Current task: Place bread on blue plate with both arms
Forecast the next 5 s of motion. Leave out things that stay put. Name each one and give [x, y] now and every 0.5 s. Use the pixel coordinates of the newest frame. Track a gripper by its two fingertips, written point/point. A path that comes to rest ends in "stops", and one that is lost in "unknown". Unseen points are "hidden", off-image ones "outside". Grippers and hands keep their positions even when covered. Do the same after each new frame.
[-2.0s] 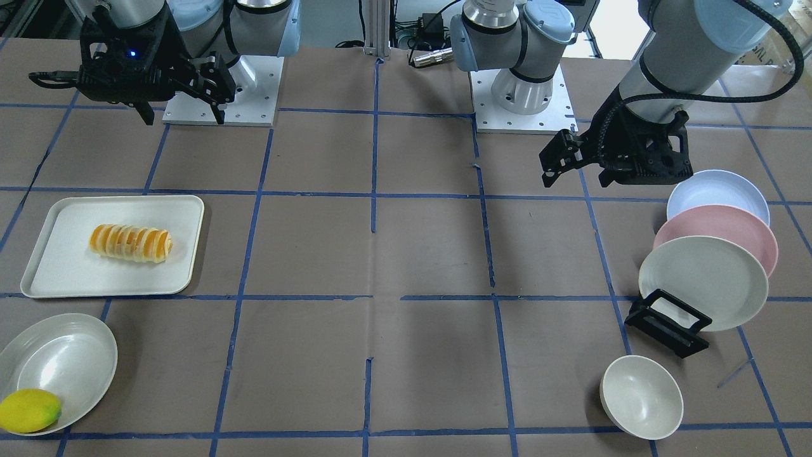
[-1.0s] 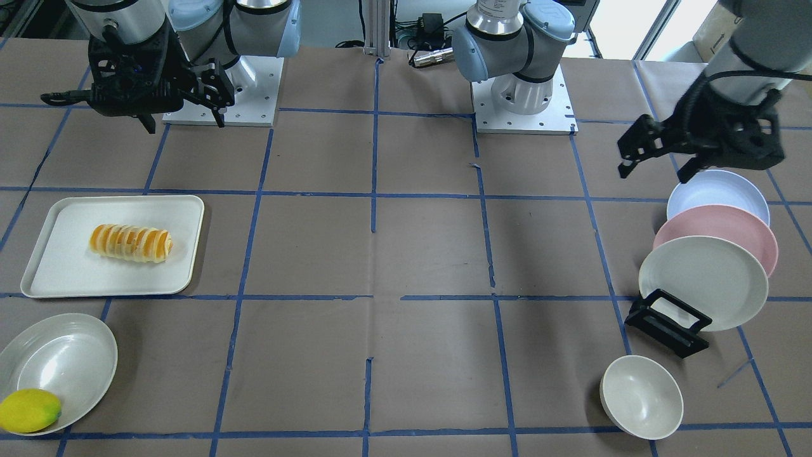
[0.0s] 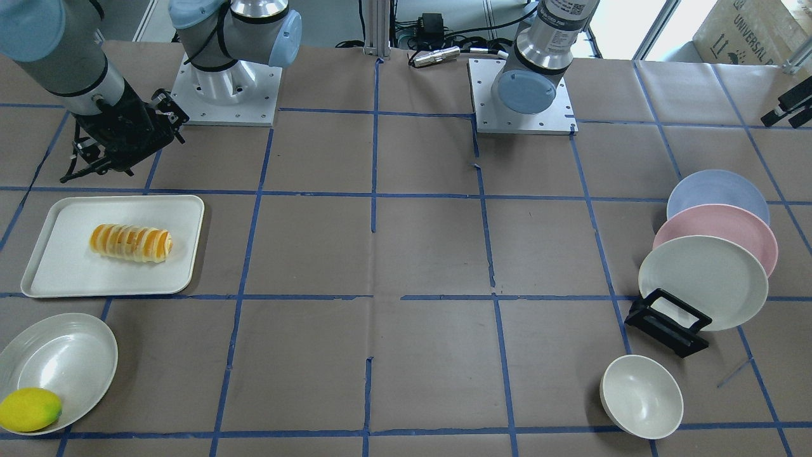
striped bread loaf: [129, 242] [129, 242] [129, 242] [129, 242] [129, 242] [129, 242] [129, 242] [129, 242] [133, 241] [141, 237] [149, 234]
blue plate: [718, 211] [718, 211] [718, 211] [718, 211] [718, 211] [719, 201] [722, 175] [725, 149] [698, 153] [640, 188] [581, 223]
robot's left gripper: [791, 124]/[765, 123] [777, 173]/[756, 169] [781, 205]/[757, 202] [781, 221]/[758, 216] [768, 224]/[747, 220] [761, 222]/[745, 219] [763, 217]/[761, 217] [771, 184]/[769, 183] [765, 123]/[763, 122] [734, 142]/[733, 141] [634, 224]/[632, 224]
robot's right gripper: [180, 144]/[134, 173] [181, 160]/[143, 195] [157, 177]/[127, 217] [144, 198]/[116, 238] [149, 212]/[124, 252] [151, 226]/[128, 266] [159, 222]/[139, 262] [158, 223]/[142, 260] [148, 240]/[146, 246] [135, 241]/[131, 245] [159, 234]/[154, 237]

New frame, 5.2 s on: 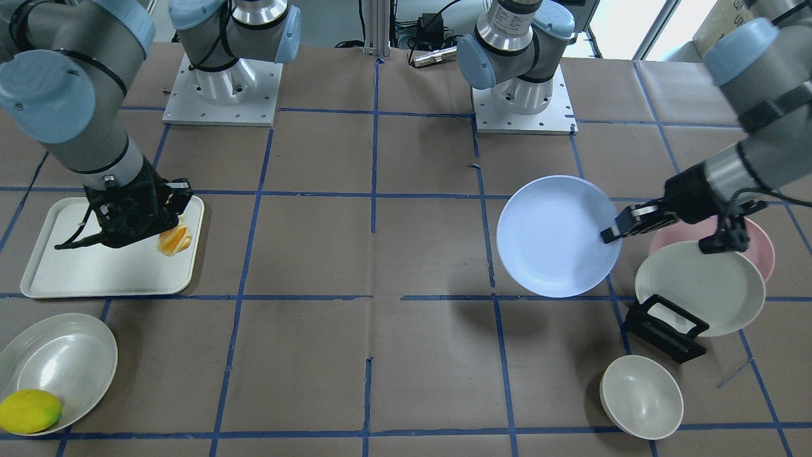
striped bread loaf: [152, 232] [193, 228] [234, 224] [277, 224] [334, 249] [378, 266] [393, 269] [403, 274] [411, 278] stops
blue plate: [558, 236] [512, 258] [466, 279] [424, 299] [419, 301] stops
robot's left gripper: [587, 247]/[585, 248] [489, 286]/[486, 287] [466, 285]/[454, 291] [536, 290]/[502, 299] [593, 277]/[556, 285] [639, 245]/[596, 258] [666, 205]/[619, 219] [665, 166]/[616, 180] [649, 175]/[598, 187] [641, 178]/[589, 188] [632, 179]/[579, 188]
robot's right gripper: [183, 224]/[177, 226] [227, 203]/[221, 203] [252, 202]/[246, 202] [300, 227]/[294, 228] [356, 260]/[350, 261] [392, 276]/[387, 276] [412, 279]/[407, 280] [421, 283]/[409, 283] [439, 284]/[395, 283] [445, 285]/[397, 286] [429, 285]/[377, 295]

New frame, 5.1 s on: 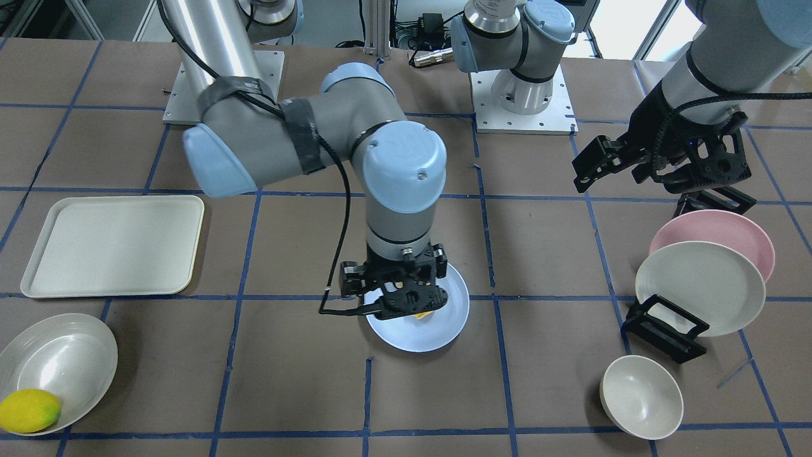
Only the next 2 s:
robot's left gripper: [632, 179]/[579, 188] [628, 177]/[574, 186] [594, 179]/[540, 190] [580, 173]/[530, 188] [587, 172]/[536, 188]
robot's right gripper: [421, 285]/[368, 295] [319, 252]/[256, 255] [262, 209]/[197, 205] [227, 196]/[156, 192] [224, 181]/[154, 177]

